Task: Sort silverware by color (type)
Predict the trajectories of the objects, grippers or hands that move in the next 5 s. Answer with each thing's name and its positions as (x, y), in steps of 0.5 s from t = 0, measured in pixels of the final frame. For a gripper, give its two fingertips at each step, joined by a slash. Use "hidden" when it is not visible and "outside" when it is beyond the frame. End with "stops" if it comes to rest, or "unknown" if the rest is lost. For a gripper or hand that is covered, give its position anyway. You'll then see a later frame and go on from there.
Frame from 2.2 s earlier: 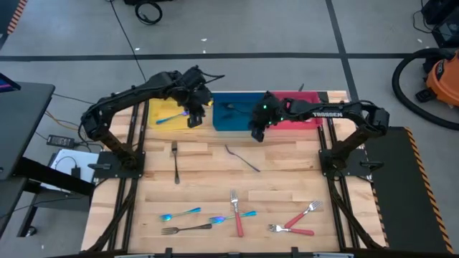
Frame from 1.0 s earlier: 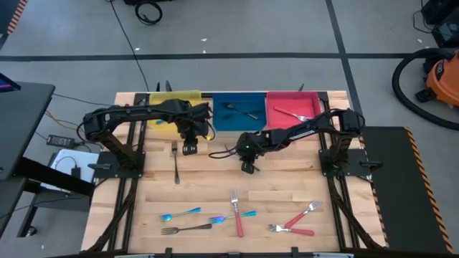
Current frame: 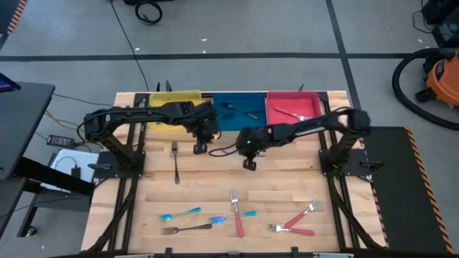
thin metallic fork: (245, 151) (250, 142) (248, 141) (245, 141) (244, 141) (239, 138) (221, 124) (203, 110) (184, 107) (176, 110) (176, 112)
robot's left gripper: (213, 139)/(213, 142) (220, 134)/(220, 138) (226, 133)/(225, 141) (233, 139)/(231, 147) (233, 141)/(232, 145) (232, 143)/(232, 143) (226, 134)/(226, 134) (205, 116)/(205, 116) (175, 113)/(175, 113) (176, 116)/(176, 116) (173, 118)/(174, 118)
robot's right gripper: (240, 154)/(240, 154) (247, 142)/(247, 141) (247, 144)/(247, 144) (243, 144)/(243, 143) (243, 144)/(243, 144) (242, 143)/(243, 140) (243, 140)/(244, 133) (247, 137)/(248, 130) stops

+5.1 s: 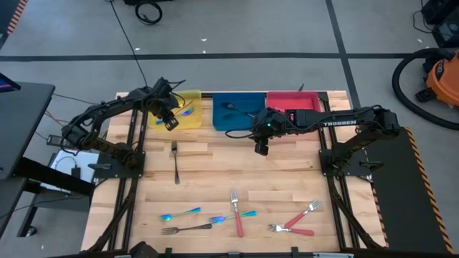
yellow tray: (175, 110) (175, 110) (175, 110) (179, 114) (185, 125) (186, 129) (186, 128) (186, 124) (186, 116) (185, 110) (185, 110)
thin metallic fork: (176, 113) (176, 113) (176, 113) (179, 117) (184, 127) (186, 130) (186, 128) (186, 125) (185, 118) (185, 113) (185, 113)
iridescent blue-purple fork: (175, 116) (175, 116) (175, 116) (178, 121) (183, 130) (186, 134) (187, 133) (187, 130) (185, 123) (184, 117) (184, 117)
dark gray fork: (176, 162) (176, 162) (176, 162) (176, 163) (176, 168) (177, 172) stops
robot's left gripper: (173, 118)/(174, 119) (171, 116)/(172, 117) (171, 114)/(174, 116) (188, 124)/(190, 127) (198, 143)/(199, 148) (201, 135)/(201, 140) (191, 155)/(191, 160) (189, 142)/(189, 147) (187, 133)/(188, 137) (183, 128)/(185, 132) (193, 149)/(194, 153)
robot's right gripper: (249, 138)/(251, 131) (249, 138)/(251, 131) (249, 142)/(251, 136) (248, 160)/(250, 154) (268, 178)/(271, 172) (268, 184)/(272, 179) (269, 188)/(272, 182) (269, 188)/(272, 182) (269, 188)/(272, 182) (269, 189)/(272, 182) (278, 207)/(281, 200)

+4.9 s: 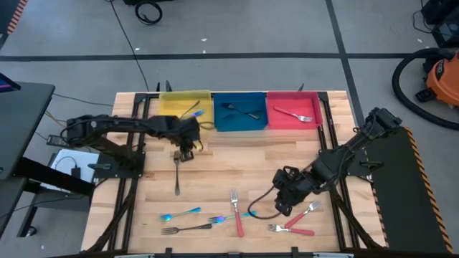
pink-handled fork: (291, 230) (291, 230) (291, 230) (291, 230) (291, 230) (291, 229) (291, 226) (282, 200) (278, 170) (286, 137) (285, 148)
robot's left gripper: (192, 144)/(193, 148) (209, 169)/(209, 174) (209, 179)/(208, 184) (209, 179)/(209, 184) (209, 179)/(209, 184) (209, 179)/(209, 184) (209, 179)/(209, 184) (209, 179)/(209, 184) (211, 173)/(210, 178) (213, 154)/(213, 159) (210, 136)/(211, 141)
robot's right gripper: (276, 201)/(279, 195) (282, 232)/(284, 225) (287, 240)/(290, 233) (294, 233)/(296, 227) (293, 233)/(296, 227) (294, 231)/(296, 226) (293, 228)/(294, 226) (283, 219)/(285, 217) (276, 169)/(278, 167) (289, 123)/(289, 123) (285, 131)/(286, 130)

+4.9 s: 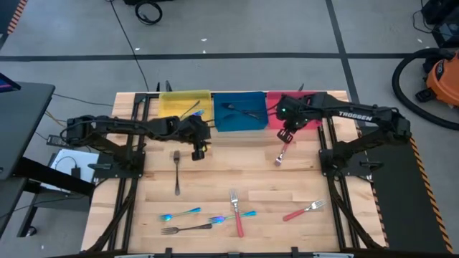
pink-handled fork: (285, 148) (285, 148) (285, 148) (285, 148) (285, 148) (285, 148) (287, 149) (288, 149) (288, 150) (286, 144) (284, 122)
robot's right gripper: (286, 129)/(286, 128) (286, 136)/(288, 134) (284, 142)/(289, 140) (280, 146)/(287, 146) (281, 148)/(287, 149) (282, 150)/(288, 151) (280, 149)/(287, 151) (286, 151)/(291, 151) (288, 153)/(290, 153) (285, 152)/(287, 151) (285, 123)/(286, 122)

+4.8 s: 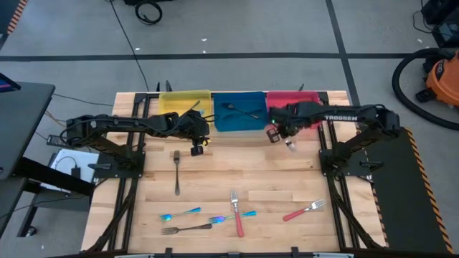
pink-handled fork: (282, 133) (288, 105) (287, 100) (287, 104) (287, 109) (287, 113) stops
robot's left gripper: (209, 133)/(210, 138) (209, 133)/(210, 138) (209, 133)/(210, 138) (210, 126)/(210, 131) (209, 126)/(210, 131) (209, 127)/(210, 132) (206, 144)/(207, 149) (193, 176)/(193, 181) (178, 200)/(179, 205) (174, 210)/(176, 215) (178, 213)/(180, 218)
robot's right gripper: (283, 134)/(285, 133) (290, 105)/(292, 103) (287, 99)/(288, 98) (284, 111)/(286, 109) (284, 112)/(286, 109) (285, 107)/(287, 102) (277, 105)/(280, 100) (278, 113)/(281, 109) (272, 122)/(275, 117) (269, 130)/(271, 125) (268, 133)/(269, 127)

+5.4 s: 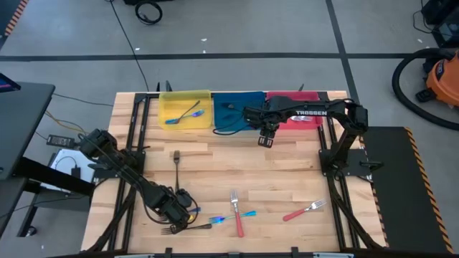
yellow tray: (185, 110) (185, 110) (185, 110) (185, 110) (185, 110) (185, 110) (185, 110) (185, 110) (185, 110) (185, 110) (186, 119)
iridescent blue fork: (181, 214) (179, 212) (184, 204) (192, 178) (192, 150) (188, 123) (184, 97) (189, 102) (188, 108) (190, 113) (190, 119)
robot's left gripper: (178, 213)/(179, 216) (179, 214)/(179, 214) (186, 204)/(186, 204) (192, 178)/(192, 178) (192, 150)/(192, 150) (183, 120)/(183, 120) (183, 98)/(183, 98) (186, 104)/(186, 104) (186, 108)/(187, 110) (191, 115)/(192, 118) (194, 131)/(195, 134)
robot's right gripper: (268, 133)/(269, 128) (268, 133)/(269, 128) (267, 133)/(269, 127) (268, 132)/(270, 127) (272, 122)/(275, 116) (278, 111)/(280, 105) (280, 111)/(283, 106) (280, 112)/(283, 107) (279, 112)/(282, 106) (271, 125)/(273, 120) (262, 156)/(264, 151)

